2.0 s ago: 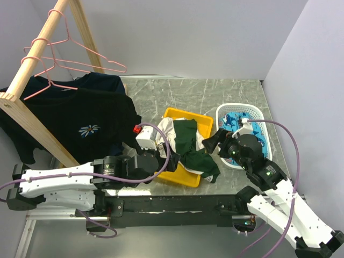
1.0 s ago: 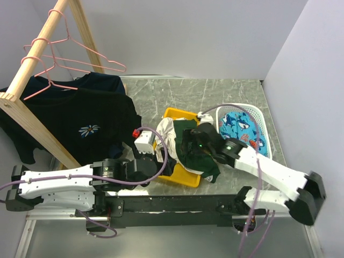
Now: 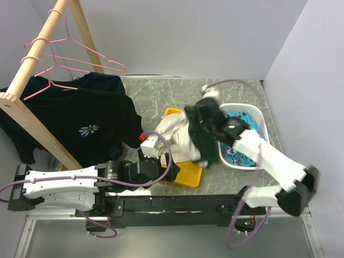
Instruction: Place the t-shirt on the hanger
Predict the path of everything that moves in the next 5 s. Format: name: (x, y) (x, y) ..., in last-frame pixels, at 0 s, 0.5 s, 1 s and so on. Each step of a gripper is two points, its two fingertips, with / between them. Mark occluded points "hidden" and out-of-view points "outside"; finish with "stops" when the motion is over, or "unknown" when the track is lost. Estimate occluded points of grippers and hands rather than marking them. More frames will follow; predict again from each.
green and white t-shirt: (187, 137) (237, 107) (254, 114) (245, 127) (239, 133) (239, 134) (238, 135) (228, 134) (211, 131) (195, 140) (181, 161)
yellow tray: (180, 147) (180, 147) (180, 146) (181, 140) (176, 122) (173, 114) (173, 114) (173, 112) (173, 105) (173, 102) (173, 102)
robot's left gripper: (161, 164)/(179, 168) (165, 151)/(182, 151) (175, 128)/(192, 126) (172, 115)/(187, 112) (158, 98)/(172, 93) (170, 92)/(185, 91) (165, 151)/(182, 151) (157, 151)/(173, 147) (156, 135)/(172, 131) (156, 132)/(172, 129) (153, 140)/(169, 138)
robot's right gripper: (193, 121)/(193, 121) (257, 82)/(258, 82) (258, 88)/(259, 89) (257, 104)/(258, 105) (247, 111)/(248, 111) (247, 112)/(248, 112) (249, 114)/(250, 115) (231, 114)/(232, 115) (210, 114)/(211, 114) (194, 116)/(195, 115) (196, 145)/(198, 144)

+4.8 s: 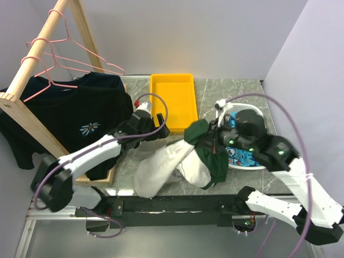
green and white t-shirt: (183, 161) (176, 161) (171, 161) (171, 161) (171, 161) (169, 161) (167, 161) (167, 158) (166, 156) stops
robot's left gripper: (153, 135)/(169, 132) (150, 149)/(166, 150) (168, 154)/(186, 161) (194, 150)/(205, 158) (197, 154)/(207, 163) (200, 155)/(200, 155) (186, 133)/(186, 133) (171, 119)/(171, 119) (162, 116)/(162, 116) (156, 116)/(156, 116) (155, 116)/(155, 116)
robot's right gripper: (196, 141)/(197, 141) (173, 132)/(181, 131) (203, 118)/(220, 121) (230, 134)/(246, 144) (230, 132)/(246, 143) (227, 132)/(243, 142) (215, 131)/(229, 137) (200, 139)/(212, 140) (193, 140)/(203, 142) (190, 131)/(200, 134) (193, 126)/(202, 130)

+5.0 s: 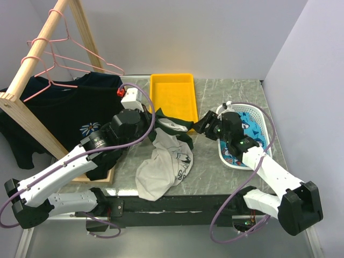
green and white t-shirt: (166, 155) (166, 155) (166, 154) (175, 125) (182, 102) (180, 138) (177, 145) stops
robot's left gripper: (155, 116)/(155, 116) (155, 116)/(155, 116) (152, 114)/(152, 114) (143, 79)/(143, 79) (143, 55)/(143, 55) (157, 133)/(157, 133) (160, 126)/(173, 127) (123, 54)/(142, 46) (92, 61)/(108, 50) (90, 60)/(103, 49) (91, 56)/(100, 46)
robot's right gripper: (192, 125)/(201, 130) (188, 124)/(194, 127) (189, 122)/(189, 122) (229, 60)/(229, 60) (240, 48)/(240, 48) (216, 132)/(216, 132) (213, 130)/(213, 130) (211, 129)/(211, 129) (208, 129)/(208, 129) stops

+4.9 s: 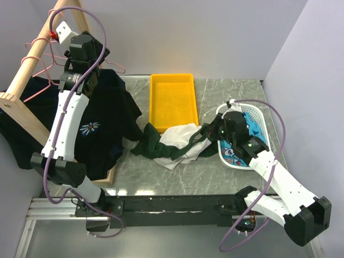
pink wire hanger: (73, 48) (71, 46) (70, 43) (75, 39) (84, 41) (114, 49) (154, 90) (157, 142) (160, 165) (166, 169) (164, 170)
robot's left gripper: (91, 56)/(101, 46) (94, 53)/(100, 46) (99, 51)/(100, 50) (106, 49)/(107, 48) (114, 51)/(115, 51) (136, 59)/(136, 59) (172, 102)/(173, 102) (153, 174)/(153, 175) (151, 194)/(151, 194) (158, 195)/(158, 196) (154, 194)/(154, 194)
robot's right gripper: (206, 128)/(206, 128) (204, 128)/(204, 128) (204, 127)/(204, 127) (205, 125)/(205, 125) (205, 124)/(205, 124) (206, 124)/(206, 124) (208, 124)/(208, 124) (207, 126)/(207, 126) (198, 126)/(198, 126) stops

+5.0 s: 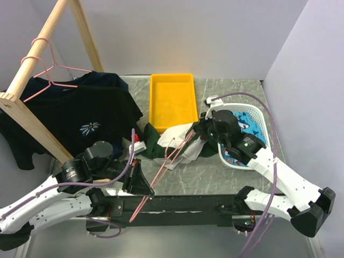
green and white t-shirt: (177, 144) (177, 144) (177, 140) (177, 133) (178, 131) (177, 127) (177, 126) (175, 122) (173, 118) (171, 116) (170, 114)
pink wire hanger: (164, 170) (165, 167) (170, 159) (171, 142) (178, 131) (178, 121) (179, 119) (173, 113) (173, 107) (174, 99) (175, 94)
robot's left gripper: (154, 194)/(154, 194) (156, 192)/(156, 193) (163, 186)/(163, 186) (169, 167)/(169, 167) (174, 153)/(174, 154) (179, 145)/(179, 145) (180, 144)/(180, 144) (178, 137)/(178, 138) (180, 126)/(180, 126) (182, 113)/(183, 113) (183, 108)/(183, 108)
robot's right gripper: (196, 126)/(196, 126) (193, 127)/(193, 127) (188, 116)/(188, 116) (182, 110)/(182, 110) (187, 113)/(187, 113) (191, 127)/(204, 126) (178, 129)/(187, 132) (178, 133)/(178, 133) (176, 141)/(176, 141) (181, 148)/(181, 148) (182, 150)/(182, 150)

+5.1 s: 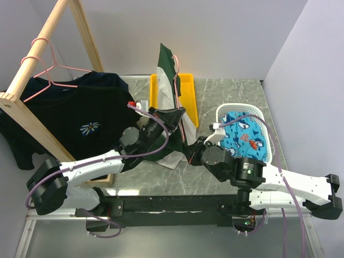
green and white t-shirt: (170, 113) (176, 115) (180, 121) (171, 135) (166, 150) (163, 149) (166, 149) (166, 147) (165, 142) (165, 130) (171, 120)
pink wire hanger: (175, 92) (182, 85) (183, 84) (173, 103) (166, 115) (165, 116) (168, 117) (168, 115) (162, 105) (160, 91) (165, 73)
robot's left gripper: (183, 108)/(184, 108) (184, 111)/(185, 111) (180, 106)/(180, 106) (165, 127)/(165, 127) (157, 137)/(157, 137) (154, 139)/(154, 139) (154, 141)/(154, 141) (157, 137)/(157, 137) (154, 128)/(154, 128) (156, 114)/(156, 114) (173, 95)/(173, 95)
robot's right gripper: (183, 148)/(183, 148) (183, 129)/(183, 129) (179, 109)/(185, 108) (198, 102)/(213, 100) (190, 102)/(203, 99) (202, 94)/(202, 94) (211, 88)/(211, 88) (210, 93)/(221, 95) (216, 88)/(229, 92) (215, 90)/(228, 95) (214, 91)/(227, 96)

